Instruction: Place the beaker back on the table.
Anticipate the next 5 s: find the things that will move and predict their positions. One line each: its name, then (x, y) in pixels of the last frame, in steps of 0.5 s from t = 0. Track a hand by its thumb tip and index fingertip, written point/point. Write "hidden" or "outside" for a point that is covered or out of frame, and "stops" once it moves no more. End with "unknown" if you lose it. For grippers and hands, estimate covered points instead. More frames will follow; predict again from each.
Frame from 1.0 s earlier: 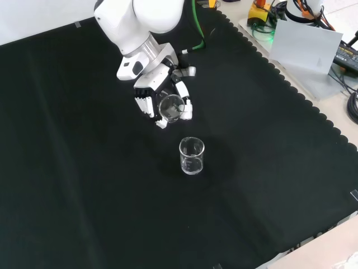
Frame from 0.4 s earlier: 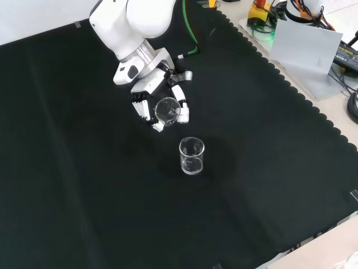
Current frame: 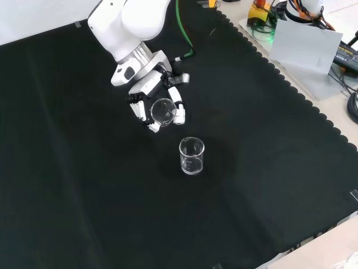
clear glass beaker: (163, 112) (155, 112) (150, 114) (150, 122) (150, 132) stops
white five-fingered robot hand: (177, 122)/(157, 130) (170, 123)/(149, 130) (165, 126)/(144, 131) (165, 134)/(144, 140) (166, 142)/(145, 149) (164, 138)/(144, 145) stops

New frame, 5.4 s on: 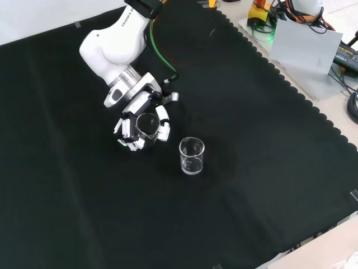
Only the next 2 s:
white five-fingered robot hand: (161, 138)/(141, 147) (160, 139)/(137, 150) (161, 143)/(134, 155) (160, 139)/(132, 150) (158, 132)/(129, 143)

